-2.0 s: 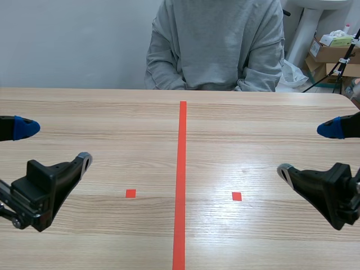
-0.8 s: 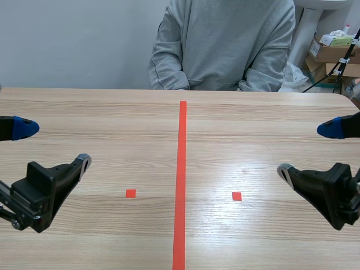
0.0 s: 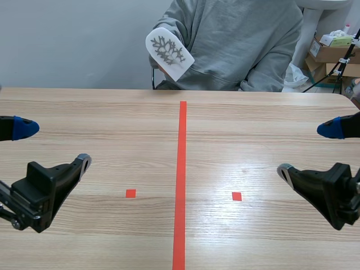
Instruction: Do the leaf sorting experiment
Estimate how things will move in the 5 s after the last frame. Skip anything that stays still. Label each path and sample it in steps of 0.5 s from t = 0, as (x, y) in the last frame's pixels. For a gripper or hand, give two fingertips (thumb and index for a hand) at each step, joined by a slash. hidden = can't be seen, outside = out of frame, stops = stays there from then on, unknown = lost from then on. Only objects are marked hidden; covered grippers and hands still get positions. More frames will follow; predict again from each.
white arched card with branching leaf: (169, 53) (176, 106) (179, 135) stops
human hand: (181, 64)/(170, 72) (187, 125)/(169, 129) (189, 151)/(168, 153) (189, 151)/(165, 154) (209, 65)/(200, 60) outside outside outside outside outside outside
robot's left gripper: (33, 135)/(78, 160) (33, 135)/(78, 160) (33, 135)/(78, 160) (33, 135)/(78, 160) (33, 135)/(78, 160) (33, 135)/(78, 160) (33, 135)/(78, 160) (47, 138)/(85, 163) (107, 142)/(129, 166) (159, 133)/(180, 156) (170, 133)/(191, 156)

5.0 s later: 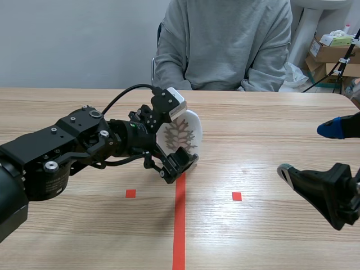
white arched card with branching leaf: (180, 137) (180, 141) (182, 142) (137, 123) (96, 122) (56, 122) (39, 122) stops
robot's left gripper: (170, 133)/(191, 156) (178, 141)/(183, 146) (180, 143)/(181, 144) (131, 125)/(132, 125) (50, 125)/(51, 125) (40, 122)/(41, 122) (32, 125)/(48, 125) (17, 115)/(55, 118) (5, 106)/(51, 126) (41, 118)/(91, 157) (44, 129)/(92, 164)

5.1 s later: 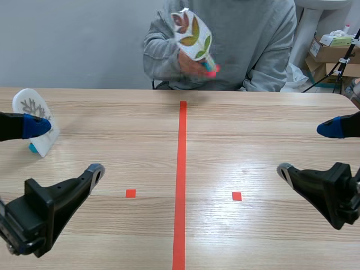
red and green leaf card: (194, 40) (176, 115) (176, 116) stops
human hand: (210, 61)/(205, 72) (186, 146)/(170, 150) (185, 148)/(169, 149) (185, 149)/(169, 147) (190, 130)/(177, 126) (205, 80)/(197, 74) outside outside outside outside outside
robot's left gripper: (43, 134)/(90, 169) (43, 135)/(90, 170) (43, 135)/(90, 170) (43, 135)/(90, 170) (43, 135)/(90, 170) (43, 135)/(90, 170) (43, 135)/(90, 170) (43, 135)/(90, 170) (43, 135)/(90, 170) (43, 135)/(90, 170) (86, 140)/(116, 171)

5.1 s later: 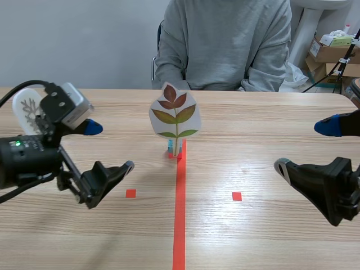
red and green leaf card: (175, 118) (175, 118) (175, 118) (138, 116) (102, 115) (65, 114) (41, 123) (29, 129) (35, 128) stops
robot's left gripper: (98, 134)/(126, 164) (154, 115)/(177, 141) (168, 121)/(183, 137) (176, 129)/(176, 129) (159, 120)/(159, 120) (73, 128)/(73, 128) (36, 139)/(36, 139) (32, 141)/(32, 141) (13, 140)/(51, 142) outside/(16, 119) outside/(42, 114)

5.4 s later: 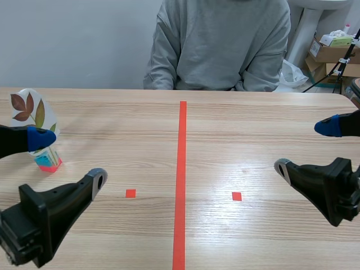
green fern card: hidden hidden (138, 46) (173, 122) (179, 132) stops
human hand: outside outside (163, 52)/(155, 67) (187, 150)/(169, 150) (192, 161)/(171, 160) (194, 159)/(169, 157) (196, 135)/(165, 139) outside outside outside outside
robot's left gripper: (49, 145)/(93, 175) (57, 136)/(102, 172) (57, 137)/(102, 173) (57, 137)/(102, 173) (57, 137)/(102, 173) (57, 137)/(102, 173) (57, 137)/(102, 173) (57, 137)/(102, 173) (57, 137)/(102, 173) (57, 137)/(102, 173) (56, 133)/(98, 164)

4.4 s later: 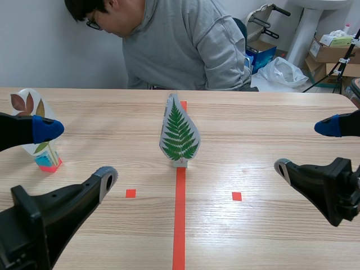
red and green leaf card: (35, 128) (35, 128) (35, 128) (35, 128) (35, 128) (35, 128) (35, 128) (35, 128) (35, 128) (25, 129) (17, 129)
green fern card: (179, 133) (179, 133) (179, 133) (179, 133) (179, 133) (180, 134) (180, 136) (178, 140) (129, 139) (61, 141) (35, 137)
robot's left gripper: (57, 137)/(102, 173) (56, 130)/(100, 165) (102, 154)/(130, 176) (143, 138)/(168, 158) (169, 139)/(194, 158) (175, 142)/(191, 154) (182, 147)/(184, 149) (182, 151)/(182, 151) (137, 147)/(137, 147) (67, 147)/(67, 147) (39, 142)/(39, 142)

